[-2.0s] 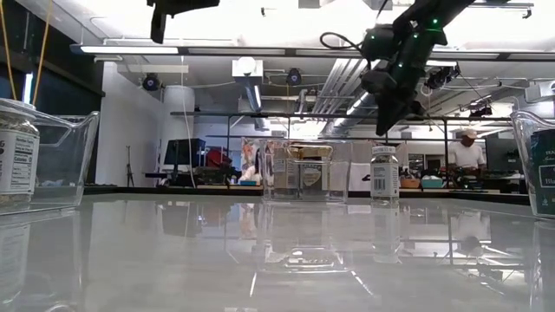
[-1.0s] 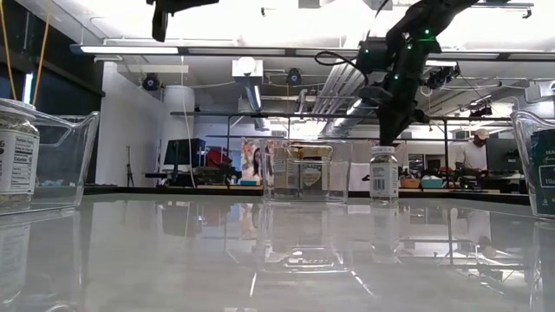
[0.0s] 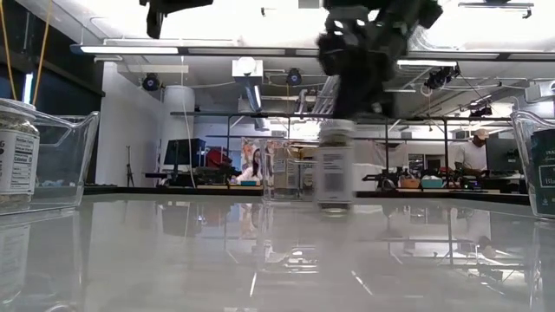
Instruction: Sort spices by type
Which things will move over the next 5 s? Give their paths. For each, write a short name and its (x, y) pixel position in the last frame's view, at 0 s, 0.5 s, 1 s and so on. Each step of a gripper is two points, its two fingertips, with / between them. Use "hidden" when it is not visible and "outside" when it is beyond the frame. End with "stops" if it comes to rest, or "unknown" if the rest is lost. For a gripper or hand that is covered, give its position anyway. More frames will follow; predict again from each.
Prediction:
white-capped spice jar: (336, 165) (223, 161) (220, 162) (219, 162) (219, 162) (219, 162) (220, 146) (220, 119) (170, 53) (62, 29) (30, 72)
robot's left gripper: (214, 2)/(214, 2) (214, 1)/(214, 1) (221, 14)/(222, 9) (236, 59)/(240, 32) (219, 117)/(234, 88) (215, 137)/(228, 116) (216, 153)/(230, 138) (214, 163)/(221, 153) (197, 64)/(194, 49) (80, 10)/outside (48, 70)/(19, 57)
robot's right gripper: (339, 138)/(339, 138) (226, 115)/(226, 115) (276, 45)/(276, 45) (352, 42)/(352, 42) (356, 47)/(356, 47) (355, 49)/(355, 49) (354, 48)/(354, 48) (353, 48)/(353, 48) (347, 45)/(347, 45) (339, 46)/(339, 46) (335, 42)/(335, 42)

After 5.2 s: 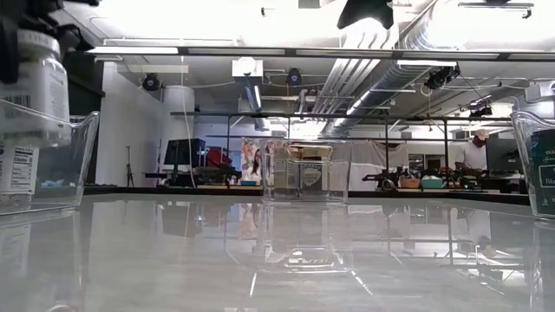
white-capped spice jar: (34, 89) (40, 128) (48, 152) stops
bagel seasoning jar: (12, 154) (6, 156) (2, 157) stops
robot's left gripper: (48, 87)/(20, 76) (52, 122)/(26, 116) (69, 123)/(31, 114) (47, 63)/(8, 33) outside outside outside (57, 39)/(57, 39) (88, 86)/(88, 86) (102, 102)/(102, 102) (68, 107)/(68, 107)
robot's right gripper: (333, 41)/(333, 41) (333, 41)/(333, 41) (333, 41)/(333, 41) (333, 40)/(333, 40) (333, 41)/(333, 41) (327, 54)/(327, 54) (319, 43)/(319, 43) (313, 34)/(313, 34) (310, 29)/(310, 29) stops

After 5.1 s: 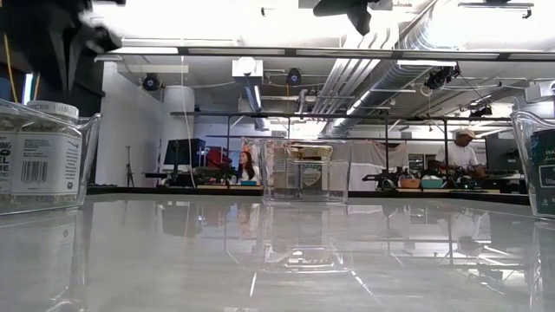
robot's left gripper: (64, 101)/(64, 101) outside outside outside outside outside (227, 13)/(227, 13) (193, 24)/(193, 24) (155, 38)/(155, 38) (156, 50)/(156, 50) (157, 50)/(157, 50)
robot's right gripper: (311, 28)/(311, 28) (311, 28)/(311, 28) (311, 29)/(311, 29) (311, 29)/(311, 29) (311, 29)/(311, 29) (310, 31)/(310, 31) (332, 44)/(332, 44) (371, 24)/(371, 24) (333, 19)/(333, 19) (342, 38)/(342, 38) (317, 57)/(317, 57)

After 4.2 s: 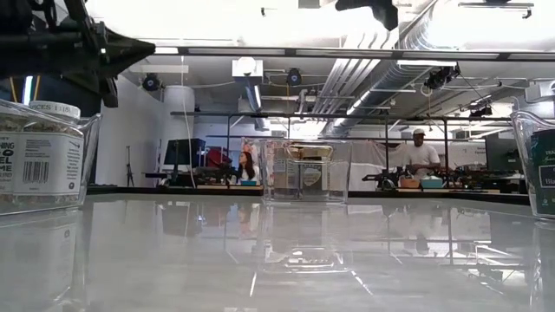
robot's left gripper: (156, 48)/(156, 48) (156, 50)/(156, 50) (156, 51)/(156, 51) (143, 34)/(143, 34) (143, 32)/(143, 32) (143, 33)/(143, 33) (143, 33)/(143, 33) (144, 35)/(144, 35) (143, 36)/(143, 36) (139, 63)/(139, 63) (137, 63)/(137, 63)
robot's right gripper: (332, 23)/(332, 23) (341, 42)/(341, 42) (328, 32)/(328, 32) (415, 12)/(415, 12) (401, 48)/(401, 48) (402, 82)/(402, 82) (417, 146)/(417, 146) (423, 79)/(423, 79) (422, 90)/(422, 90) (422, 97)/(422, 97) (422, 97)/(422, 97)

